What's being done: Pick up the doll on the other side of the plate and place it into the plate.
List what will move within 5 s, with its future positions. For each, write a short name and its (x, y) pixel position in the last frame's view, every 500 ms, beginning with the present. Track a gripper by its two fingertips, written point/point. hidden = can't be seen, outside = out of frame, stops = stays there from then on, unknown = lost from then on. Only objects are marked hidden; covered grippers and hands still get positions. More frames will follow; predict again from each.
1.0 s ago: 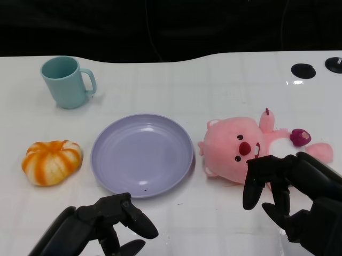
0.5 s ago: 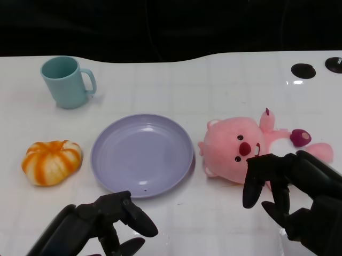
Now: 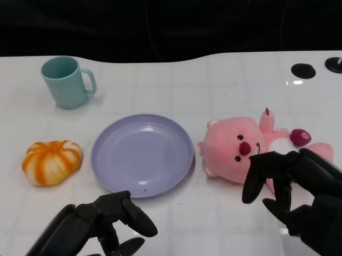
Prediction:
pink plush doll: (258, 150) (258, 150) (258, 150) (258, 150) (255, 145) (252, 139) (249, 134) (247, 132) (244, 125) (242, 118) (190, 110)
left gripper: (144, 240)/(156, 233) (143, 240)/(156, 233) (142, 240)/(156, 233) (142, 240)/(155, 234) (142, 241)/(155, 235) (143, 243)/(157, 237) (146, 246)/(159, 240) (148, 246)/(161, 241) (145, 244)/(159, 238) (143, 242)/(156, 236) (150, 244)/(164, 239)
right gripper: (263, 200)/(246, 202) (281, 174)/(263, 140) (280, 169)/(268, 133) (278, 164)/(273, 127) (273, 156)/(269, 125) (266, 150)/(264, 124) (259, 149)/(257, 120) (258, 152)/(256, 118) (255, 143)/(256, 111) (253, 133)/(256, 103) (207, 121)/(205, 92)

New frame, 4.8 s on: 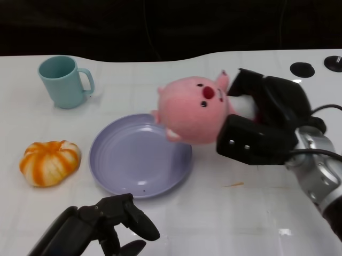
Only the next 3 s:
pink plush doll: (215, 110) (153, 109) (139, 123) (141, 127) (142, 130) stops
left gripper: (145, 242)/(159, 237) (158, 248)/(172, 243) (161, 246)/(176, 244) (161, 245)/(177, 242) (161, 243)/(177, 241) (160, 242)/(175, 238) (158, 240)/(173, 236)
right gripper: (230, 123)/(229, 94) (172, 117)/(169, 90) (158, 126)/(154, 101) (167, 129)/(156, 98) (176, 132)/(159, 95) (219, 155)/(203, 137) (261, 178)/(247, 179)

